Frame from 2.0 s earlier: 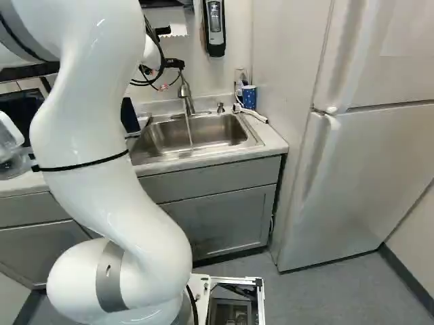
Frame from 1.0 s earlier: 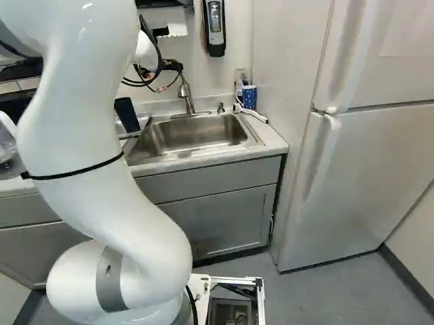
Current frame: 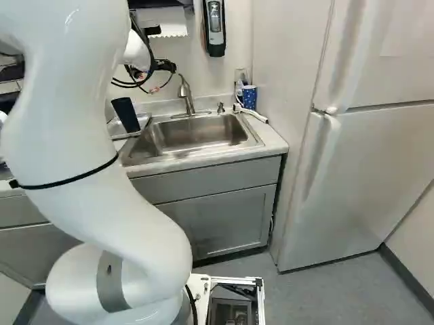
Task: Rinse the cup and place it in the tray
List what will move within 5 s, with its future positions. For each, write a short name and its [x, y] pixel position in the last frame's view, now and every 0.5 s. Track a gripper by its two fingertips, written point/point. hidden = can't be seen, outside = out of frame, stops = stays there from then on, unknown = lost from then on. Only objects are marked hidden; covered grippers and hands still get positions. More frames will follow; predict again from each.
robot gripper: [141, 76]/[172, 72] [138, 84]/[171, 81] [135, 93]/[170, 89] [138, 103]/[174, 100] [146, 110]/[183, 107] [151, 112]/[188, 110] [151, 110]/[188, 108] [152, 91]/[187, 89] [155, 72]/[189, 70] [154, 69]/[188, 68] [154, 67]/[186, 66]

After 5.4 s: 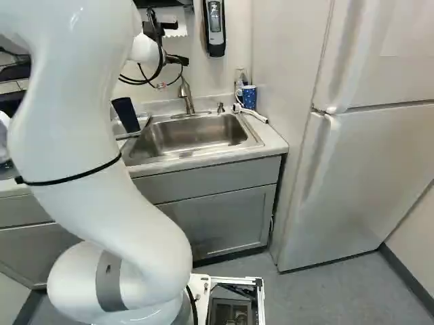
robot gripper: [153, 65]/[185, 64] [152, 68]/[183, 68] [151, 72]/[181, 72] [151, 72]/[181, 72] [151, 72]/[181, 72] [151, 68]/[183, 69] [155, 69]/[187, 71] [160, 75]/[192, 76] [165, 80]/[198, 82] [169, 89]/[203, 91] [172, 103]/[206, 104]

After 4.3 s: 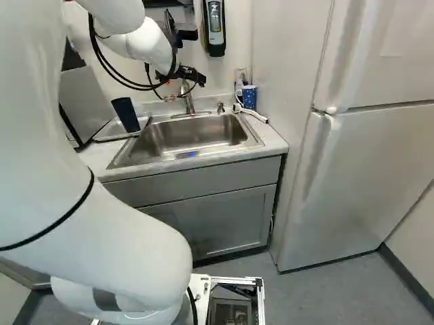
metal faucet lever: [182, 78] hidden hidden hidden hidden hidden [185, 77] [194, 77] [205, 74] [210, 73] [210, 73]
robot gripper: [168, 83]/[201, 85] [171, 98]/[204, 98] [170, 110]/[205, 111] [168, 113]/[204, 115] stops

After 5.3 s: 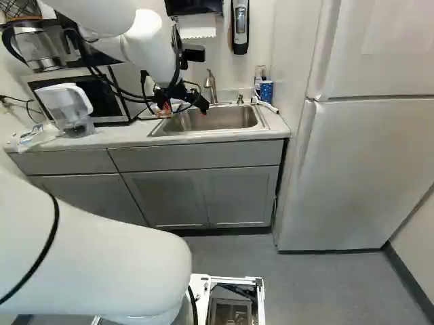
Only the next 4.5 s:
robot gripper: [169, 113]/[204, 115] [169, 114]/[205, 116] [170, 114]/[205, 117] [172, 117]/[207, 119] [176, 122]/[211, 124] [180, 129]/[214, 131] [184, 136]/[216, 138] [185, 144]/[217, 146] [185, 151]/[216, 152] [184, 154]/[215, 156]

